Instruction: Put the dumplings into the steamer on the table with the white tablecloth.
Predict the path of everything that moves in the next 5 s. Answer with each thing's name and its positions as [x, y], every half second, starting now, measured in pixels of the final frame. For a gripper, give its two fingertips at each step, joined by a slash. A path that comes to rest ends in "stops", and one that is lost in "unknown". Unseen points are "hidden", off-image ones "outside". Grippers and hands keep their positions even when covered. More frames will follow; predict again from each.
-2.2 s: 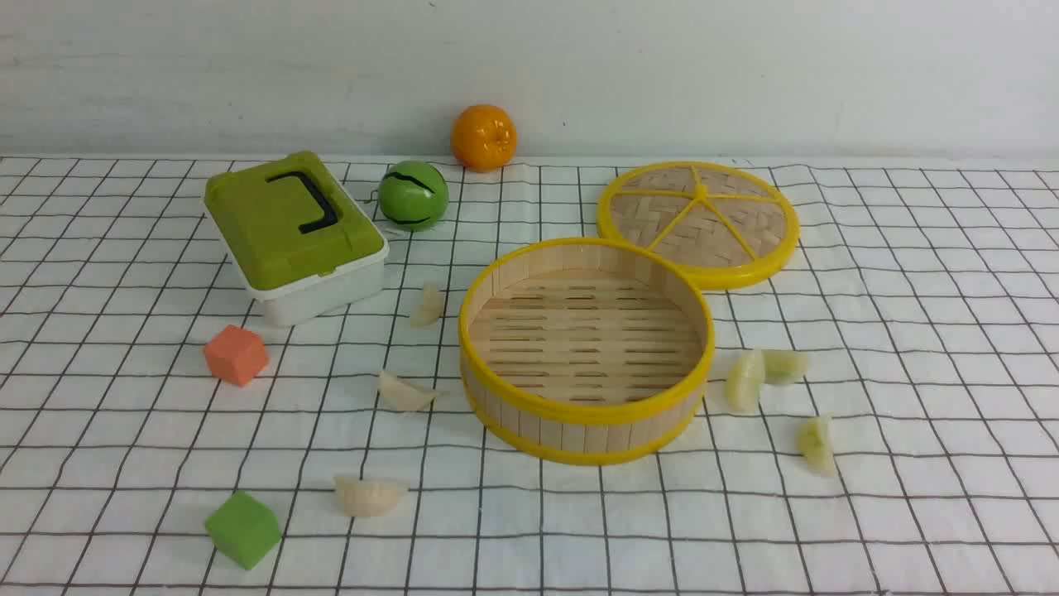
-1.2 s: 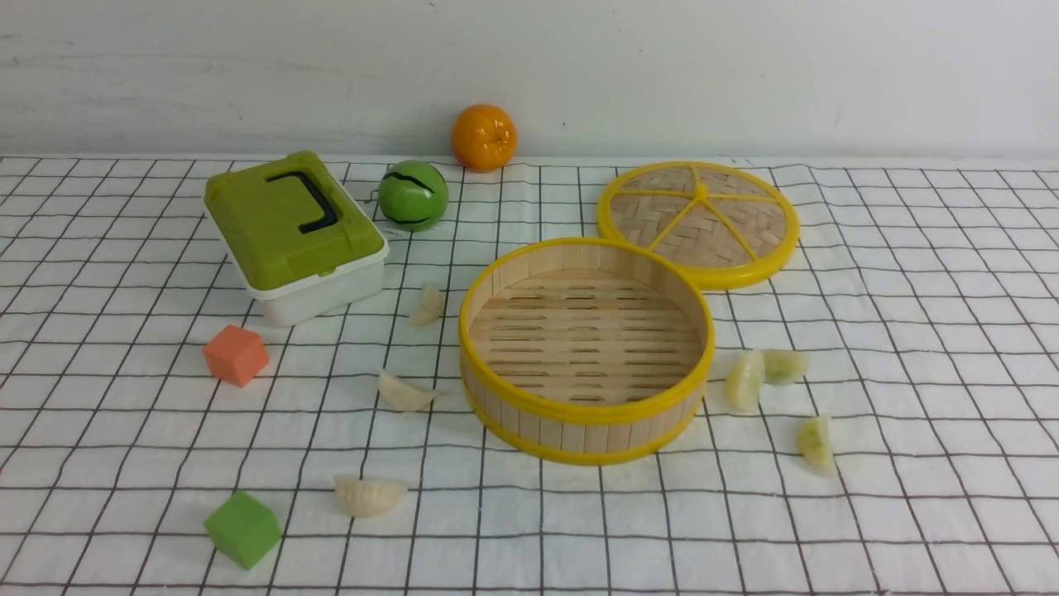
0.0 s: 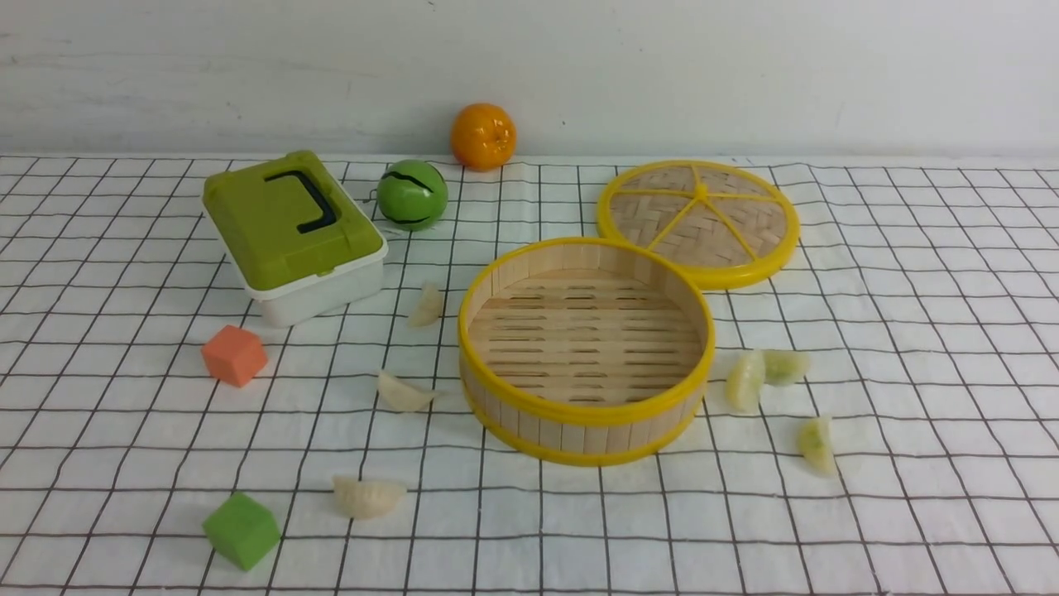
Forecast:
white dumpling: [429, 305] [429, 305] [429, 305] [429, 305] [428, 304] [423, 301] [419, 297] [438, 288] [519, 296] [527, 320] [529, 320]
robot's left gripper: outside outside [229, 402]/[230, 402] [374, 376]/[402, 375] [420, 266]/[466, 263] [418, 292]/[458, 290] [420, 300]/[448, 300] [414, 255]/[436, 254] [530, 298]/[553, 295] [512, 319]/[559, 314] [352, 249]/[407, 239]

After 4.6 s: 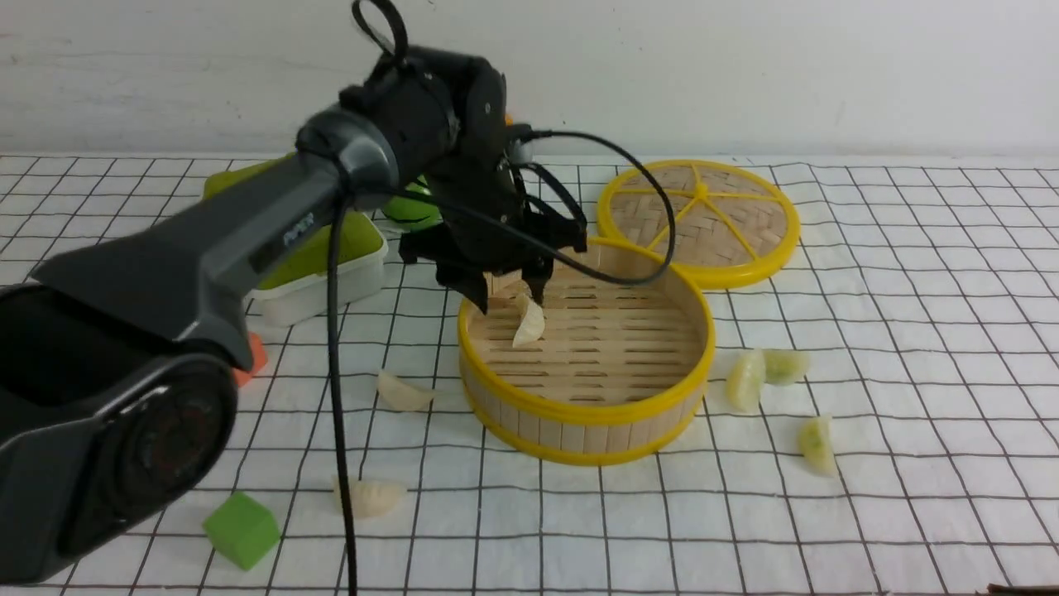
white dumpling: [404, 392] [404, 392] [404, 392] [400, 387] [394, 382] [393, 377] [394, 377] [397, 334] [512, 304] [587, 303] [587, 306]
robot's left gripper: [500, 297]/[550, 292] [345, 327]/[399, 314] [382, 379]/[432, 361] [388, 370]/[417, 364] [370, 332]/[398, 330] [370, 370]/[412, 360] [380, 372]/[416, 366] [385, 374]/[414, 371] [515, 229]/[547, 226] [576, 300]/[605, 301] [548, 299]/[596, 303]

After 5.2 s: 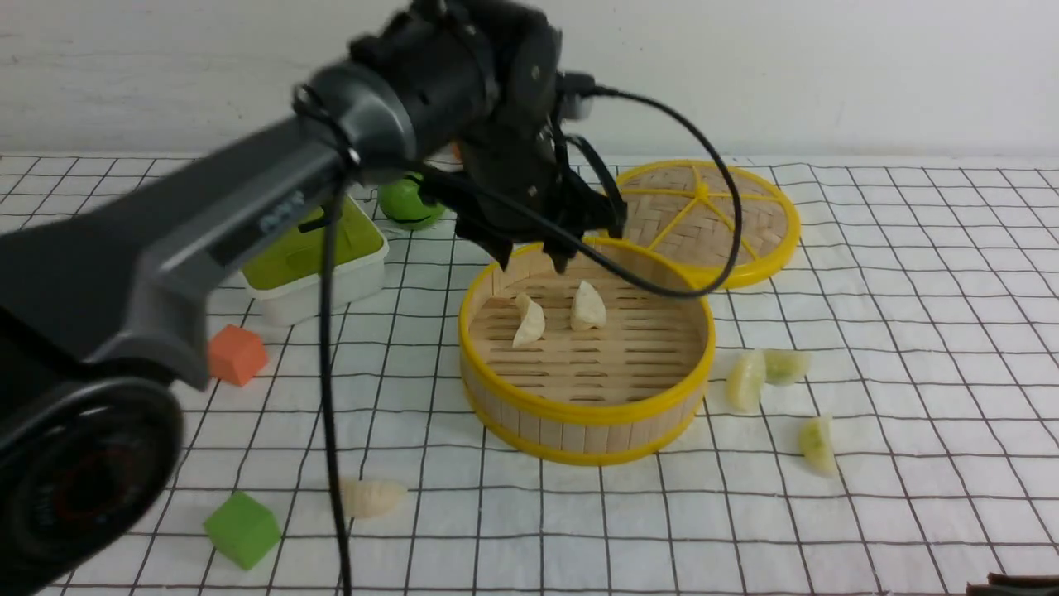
white dumpling: [369, 495] [369, 495] [367, 501] [393, 454] [514, 345] [629, 307] stops
robot's left gripper: [526, 259]/[578, 267] [343, 356]/[394, 378] [367, 459]/[399, 493] [374, 492]/[394, 506] [568, 253]/[595, 249] [635, 294]/[658, 292] [630, 289]/[680, 283] outside [34, 91]/[34, 91] outside outside
robot's right gripper: outside outside/[988, 594] outside outside outside/[990, 593] outside/[990, 594] outside outside [831, 418]/[889, 415] [779, 408]/[827, 405] [792, 429]/[812, 428]

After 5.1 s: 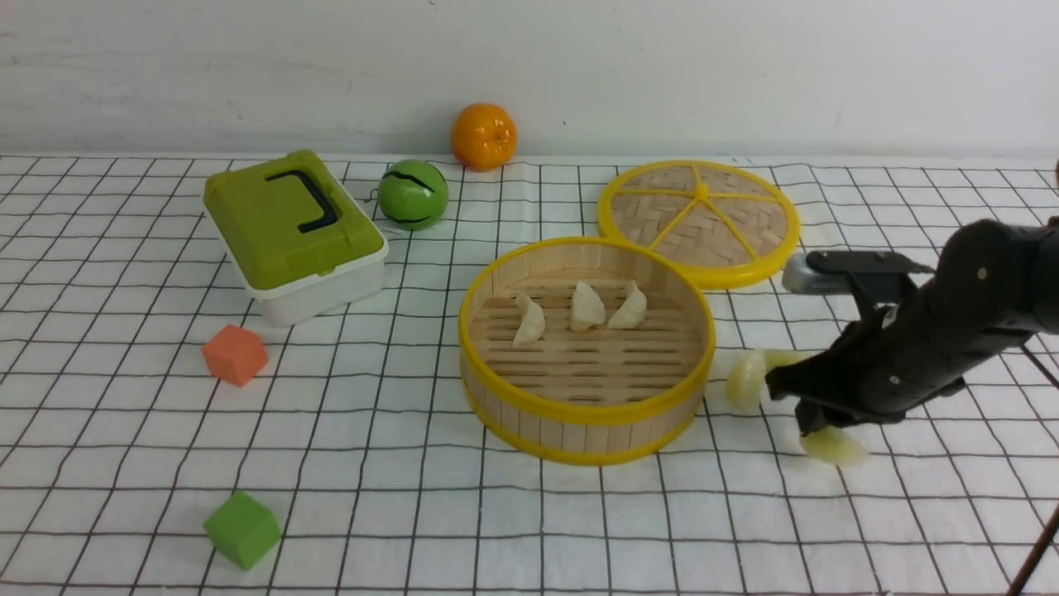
pale green dumpling: [834, 445] [786, 476] [791, 478] [726, 393] [630, 332] [558, 368] stops
pale green dumpling: [746, 381] [746, 381] [746, 381] [746, 381] [746, 381] [746, 381] [746, 381] [746, 381] [744, 373] [742, 341] [606, 329]
robot's right gripper: [797, 420]/[814, 419] [645, 317]/[646, 317] [751, 438]/[791, 418] [763, 485]/[784, 476] [560, 288]/[583, 287] [533, 351]/[563, 355] [668, 252]/[723, 244] [722, 366]/[769, 367] [721, 379]/[753, 380] [753, 341]/[785, 338] [580, 316]/[611, 309]

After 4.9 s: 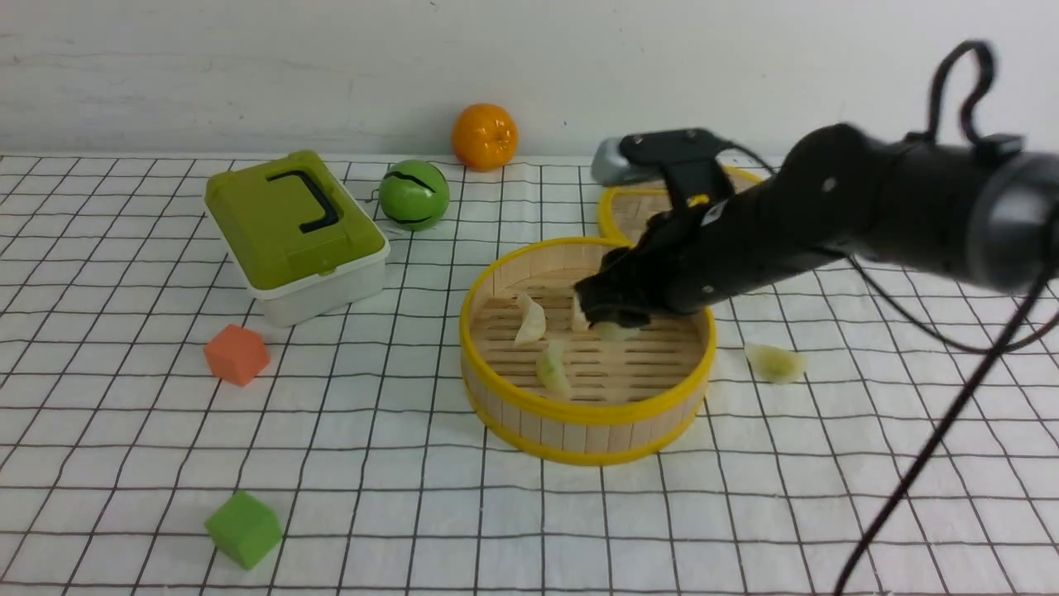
pale green dumpling: [609, 323] [593, 364] stops
pale green dumpling: [776, 363] [776, 363] hidden hidden hidden hidden [783, 364] [776, 366] [774, 352] [751, 290] [645, 350]
robot's right gripper: [593, 302]/[624, 295] [567, 353]/[604, 347] [722, 295]/[775, 282] [750, 377]/[780, 350] [754, 360]/[759, 357] [750, 351]/[786, 321] [766, 350]/[774, 346] [774, 328]/[783, 325] [759, 379]/[782, 373] [717, 276]/[743, 274] [610, 364]/[636, 362]

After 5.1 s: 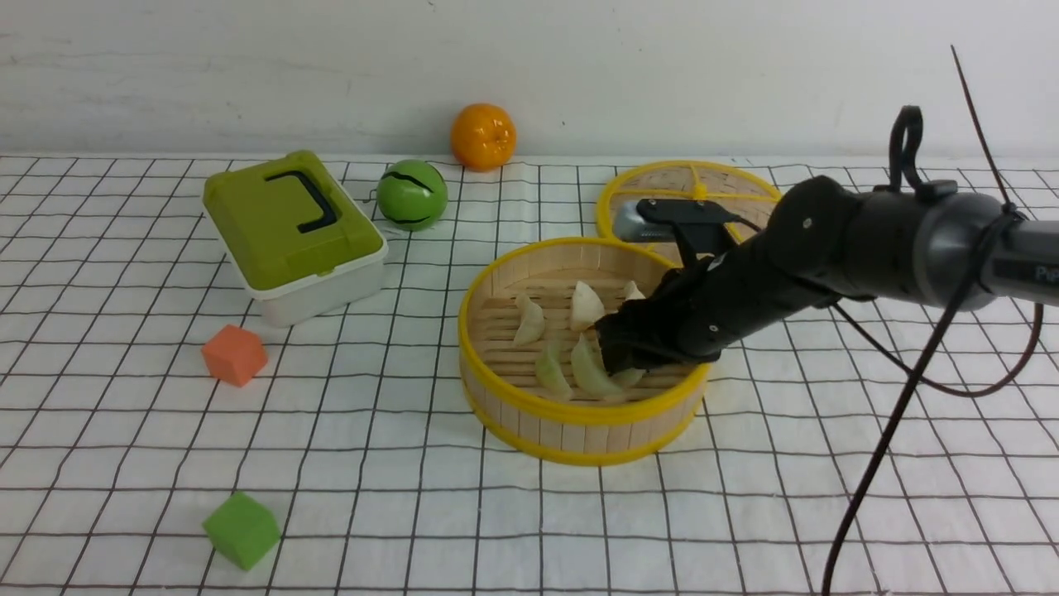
robot's right gripper: [607, 363]/[638, 360] [639, 243]/[684, 237] outside outside outside outside outside stops

